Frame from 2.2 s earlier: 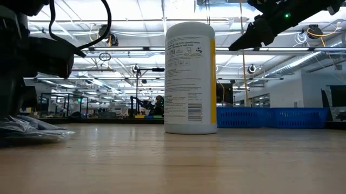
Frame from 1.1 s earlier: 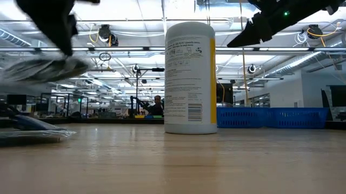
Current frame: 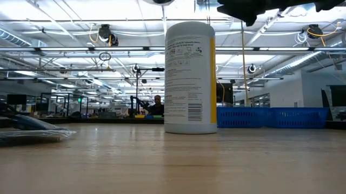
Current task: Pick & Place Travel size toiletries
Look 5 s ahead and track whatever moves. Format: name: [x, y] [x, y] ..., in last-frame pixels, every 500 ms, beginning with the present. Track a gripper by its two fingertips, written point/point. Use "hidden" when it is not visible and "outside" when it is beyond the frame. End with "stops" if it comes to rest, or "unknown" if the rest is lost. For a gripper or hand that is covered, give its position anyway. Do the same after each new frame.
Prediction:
coiled black cable in clear bag: [159, 0] [198, 3] [200, 5] [201, 7] [210, 23] [223, 48] [235, 72] [240, 90] [239, 98] [236, 107] [235, 111]
robot's left gripper: outside outside outside outside outside [153, 19]/[158, 18] [134, 33]/[138, 32] [132, 35]/[135, 34] [129, 42]/[132, 41] [126, 48]/[128, 48] [121, 50]/[123, 49]
robot's right gripper: [219, 1]/[218, 9] outside/[218, 3] outside/[217, 6] [212, 10]/[212, 11] [215, 18]/[215, 18] [227, 50]/[227, 50] [243, 77]/[243, 77] [250, 90]/[250, 90] [252, 99]/[252, 99] [246, 98]/[246, 96] [244, 97]/[245, 92]

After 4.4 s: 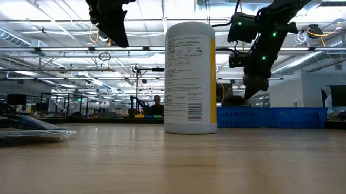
coiled black cable in clear bag: [236, 106] [235, 110] [234, 114] stops
coiled black cable in clear bag: [26, 137] [26, 137] [26, 137] [26, 137] [26, 136] [26, 135] [30, 125] [36, 118] [41, 133] [53, 135] [59, 136]
robot's left gripper: [126, 48]/[128, 48] [123, 49]/[126, 48] [101, 64]/[102, 64] [79, 98]/[77, 95] [54, 123]/[50, 117] [44, 137]/[39, 132] [36, 152]/[31, 150] [60, 139]/[60, 139] [88, 104]/[88, 104] [101, 65]/[101, 65] [54, 104]/[43, 99]
robot's right gripper: [247, 98]/[247, 96] [244, 98]/[245, 94] [239, 83]/[241, 79] [233, 75]/[234, 73] [232, 73]/[233, 70] [231, 72]/[232, 69] stops

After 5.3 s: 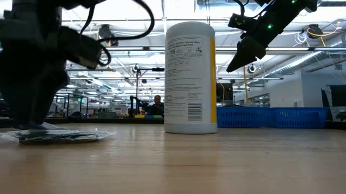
coiled black cable in clear bag: [59, 136] [61, 136] [66, 123] [110, 47] [132, 15] [147, 9] [161, 12] [169, 16] [169, 19] [169, 23] [169, 25]
robot's left gripper: [39, 123]/[24, 123] [36, 141]/[24, 141] [44, 130]/[43, 130] [95, 62]/[95, 62] [122, 21]/[122, 21] [140, 22]/[140, 22] [155, 25]/[155, 25] [157, 24]/[157, 24] [158, 25]/[158, 25] [155, 29]/[155, 29] [155, 29]/[155, 29]
robot's right gripper: [229, 70]/[230, 68] [229, 70]/[230, 68] [229, 70]/[230, 68] [225, 67]/[227, 66] [209, 49]/[211, 50] [198, 24]/[200, 28] outside/[192, 4] [179, 4]/[181, 12] [179, 12]/[181, 15] [180, 5]/[182, 7] [181, 2]/[185, 8]

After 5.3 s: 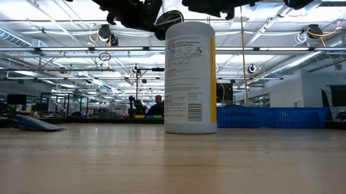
coiled black cable in clear bag: [169, 25] [171, 23] [171, 23] [171, 24] [169, 24] [185, 36] [212, 63] [231, 82] [241, 94] [241, 102] [241, 104]
robot's left gripper: [155, 29]/[155, 29] [158, 28]/[158, 28] [158, 28]/[158, 28] [159, 27]/[159, 27] [157, 23]/[160, 23] [145, 23]/[152, 23] [131, 49]/[136, 49] [114, 68]/[118, 67] [92, 81]/[93, 79] [78, 85]/[79, 85] [74, 85]/[73, 86]
robot's right gripper: [184, 3]/[190, 9] [181, 12]/[186, 18] [179, 12]/[183, 18] [181, 16]/[181, 16] [182, 20]/[182, 20] [197, 28]/[197, 28] [220, 53]/[220, 53] [240, 73]/[240, 73] [247, 83]/[247, 83] [244, 95]/[244, 92] [237, 92]/[236, 84]

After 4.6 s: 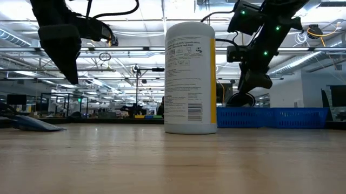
dark blue toiletry tube: [36, 124] [36, 124] [36, 124] [36, 124] [37, 124] [38, 124] [36, 124] [74, 93] [124, 28] hidden hidden
robot's left gripper: [77, 85]/[78, 85] [74, 86]/[73, 86] [67, 87]/[65, 87] [32, 105]/[24, 107] [19, 117]/[9, 122] [16, 130]/[7, 135] [12, 130]/[6, 133] [59, 102]/[56, 103] [116, 44]/[115, 43] outside outside
robot's right gripper: [241, 94]/[240, 90] [231, 85]/[232, 77] [226, 62]/[229, 58] [225, 56]/[227, 52] [225, 54]/[227, 51] [225, 54]/[227, 51] [225, 54]/[227, 51] [224, 54]/[227, 52] [216, 41]/[218, 42] [205, 5]/[205, 14] outside

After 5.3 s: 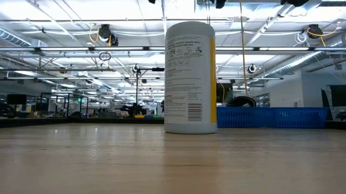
dark blue toiletry tube: hidden [181, 0] [185, 0] [193, 0] [214, 16] [242, 42] [265, 64] [279, 78] [279, 82] [280, 86] [279, 91]
robot's left gripper: outside outside outside [187, 3]/outside [161, 25]/[166, 23] [137, 46]/[141, 46] stops
robot's right gripper: outside outside outside outside [198, 9]/[199, 12] [234, 48]/[236, 48] [261, 72]/[263, 70] [276, 85]/[278, 83] [279, 89]/[281, 87] [279, 90]/[281, 87] [277, 92]/[281, 87]

